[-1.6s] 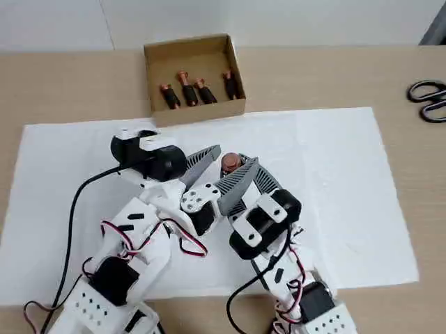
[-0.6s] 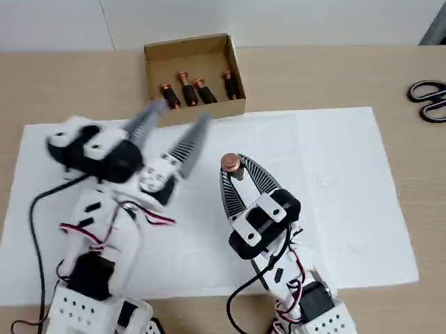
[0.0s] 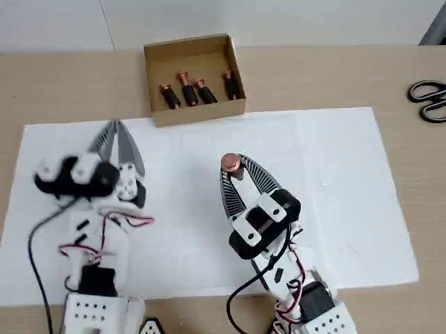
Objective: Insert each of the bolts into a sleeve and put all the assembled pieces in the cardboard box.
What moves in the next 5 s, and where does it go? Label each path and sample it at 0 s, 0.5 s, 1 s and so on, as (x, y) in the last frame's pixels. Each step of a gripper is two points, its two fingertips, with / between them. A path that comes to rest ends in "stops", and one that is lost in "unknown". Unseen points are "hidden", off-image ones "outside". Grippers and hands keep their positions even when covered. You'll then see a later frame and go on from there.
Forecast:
copper bolt with black sleeve: (233, 168) (259, 166) (284, 163) (309, 161) hidden hidden hidden hidden hidden hidden hidden
left gripper: (114, 119)/(118, 119) (121, 141)/(126, 141) (128, 162)/(133, 162) (135, 184)/(140, 184) stops
right gripper: (223, 166)/(240, 154) (248, 164)/(266, 155) (273, 162)/(291, 156) (298, 159)/(317, 157) (286, 140)/(304, 137) (274, 121)/(291, 117) (252, 98)/(268, 94) (233, 81)/(247, 78) (221, 75)/(235, 72) (213, 76)/(226, 74) (212, 79)/(225, 77)

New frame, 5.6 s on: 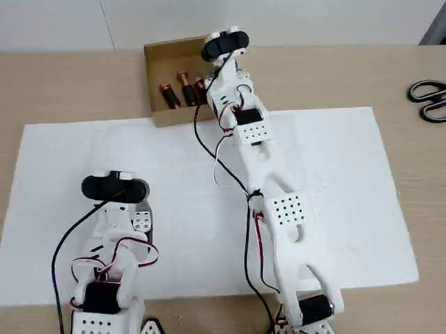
left gripper: (135, 184)/(140, 184) (135, 184)/(140, 184) (130, 184)/(135, 184) (126, 184)/(131, 184) stops
right gripper: (210, 79)/(226, 77) (208, 75)/(226, 72) (214, 77)/(232, 74) (229, 71)/(248, 68) (255, 42)/(279, 39) (281, 48)/(311, 46) (296, 114)/(324, 113) (294, 162)/(319, 161) (313, 186)/(329, 185) (307, 202)/(315, 201) (296, 207)/(302, 207)

